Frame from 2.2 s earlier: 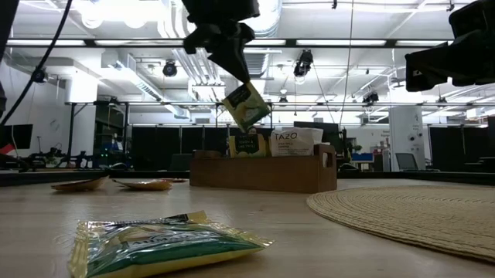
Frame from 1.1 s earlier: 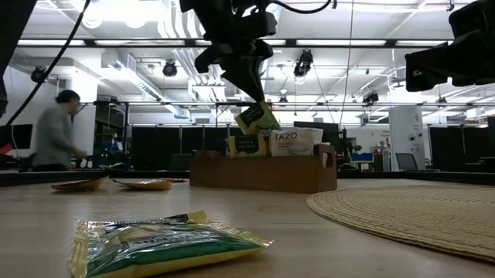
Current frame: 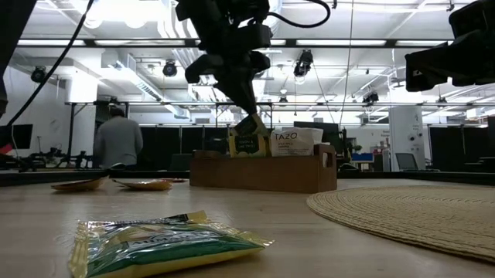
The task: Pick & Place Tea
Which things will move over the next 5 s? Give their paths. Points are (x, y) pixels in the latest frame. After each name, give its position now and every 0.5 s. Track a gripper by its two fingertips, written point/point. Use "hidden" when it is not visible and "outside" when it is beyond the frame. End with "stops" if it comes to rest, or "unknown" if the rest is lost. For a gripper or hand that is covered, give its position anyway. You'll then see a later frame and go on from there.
green and yellow tea packet: (252, 134) (250, 143) stops
green and yellow tea packet: (164, 246) (164, 246) (164, 246) (164, 246) (164, 246) (164, 246) (164, 246) (164, 246) (164, 246) (157, 245) (149, 245)
robot's left gripper: (252, 110)/(252, 110) (255, 109)/(248, 111) (248, 111)/(242, 113) (258, 117)/(254, 120) (233, 99)/(231, 98) (183, 94)/(179, 86) (82, 50)/outside (151, 58)/(75, 15) (102, 85)/(104, 18) (127, 170)/(154, 146) (112, 218)/(133, 227)

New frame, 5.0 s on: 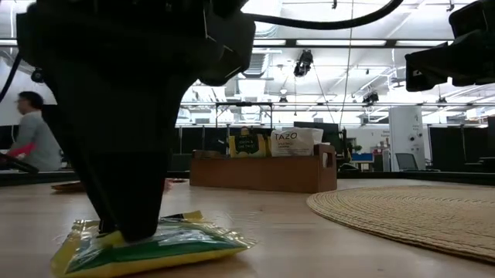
green and yellow tea packet: (149, 245) (130, 242) (128, 216) (198, 119) (239, 87) (250, 85) (254, 102) (258, 118) (260, 125) (262, 127) (262, 131)
robot's left gripper: (112, 218)/(133, 227) (112, 229)/(117, 246) (116, 231)/(116, 231) (198, 105)/(198, 105) (236, 86)/(236, 86) (237, 76)/(237, 76) (248, 98)/(248, 98) (254, 115)/(254, 115) (256, 118)/(256, 118) (255, 124)/(255, 124) (261, 123)/(261, 123)

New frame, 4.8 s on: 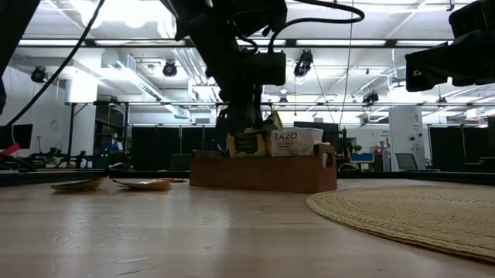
green and yellow tea packet: (263, 129) (262, 134) (260, 139) (255, 143) (252, 144) stops
robot's left gripper: (259, 123)/(259, 123) (259, 131)/(259, 131) (259, 134)/(259, 134) (261, 138)/(261, 138) (257, 134)/(256, 136) (257, 133)/(255, 139) (254, 128)/(249, 139) (254, 115)/(250, 127) (263, 87)/(265, 93) (261, 86)/(264, 87) (253, 53)/(258, 49)

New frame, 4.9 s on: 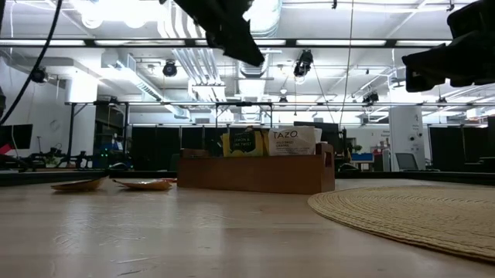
robot's left gripper: (257, 60)/(261, 58) (241, 44)/(248, 37) (240, 49)/(247, 44) (240, 49)/(247, 44) (238, 48)/(245, 43) (227, 45)/(233, 41) (216, 46)/(221, 42) (213, 46)/(218, 43) (209, 45)/(214, 42) (202, 39)/(208, 35) (201, 40)/(206, 36)
robot's right gripper: (406, 60)/(406, 60) (383, 75)/(383, 75) (380, 73)/(380, 73) (385, 59)/(385, 59) (369, 27)/(369, 27) (331, 41)/(333, 44) (314, 73)/(327, 83) (274, 84)/(287, 90) (250, 86)/(262, 93) (270, 138)/(291, 142) (273, 166)/(299, 166)

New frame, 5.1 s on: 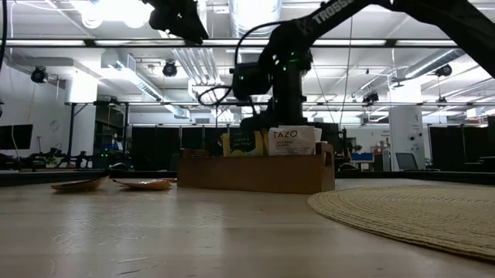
robot's left gripper: (201, 40)/(206, 36) (201, 40)/(206, 36) (201, 40)/(206, 36) (201, 40)/(206, 36) (201, 39)/(206, 35) (201, 39)/(207, 34) (201, 37)/(206, 32) (198, 31)/(203, 26) (196, 28)/(201, 22) stops
robot's right gripper: (274, 173)/(300, 173) (275, 186)/(297, 185) (289, 187)/(289, 187) (289, 186)/(289, 186) (278, 184)/(293, 183) (275, 183)/(295, 182) (267, 191)/(290, 194) (275, 194)/(279, 195) (275, 185)/(275, 185) (274, 168)/(274, 168) (265, 163)/(275, 165)

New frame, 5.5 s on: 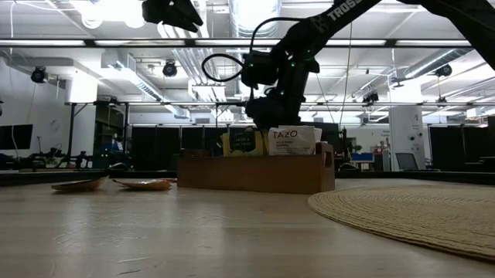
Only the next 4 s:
green and yellow tea packet: hidden hidden hidden hidden hidden hidden (253, 99) (247, 60) (239, 38)
robot's left gripper: (196, 28)/(201, 22) (196, 28)/(201, 22) (196, 27)/(202, 22) (196, 28)/(202, 22) (196, 28)/(201, 22) (196, 27)/(202, 22) (198, 25)/(204, 19) (210, 35)/(218, 22) (225, 38)/(232, 23)
robot's right gripper: (263, 162)/(274, 166) (260, 143)/(269, 147) (268, 171)/(274, 172) (254, 172)/(261, 173) (263, 196)/(265, 196) (265, 173)/(265, 173) (258, 105)/(258, 105) (254, 54)/(254, 54) (247, 44)/(247, 44)

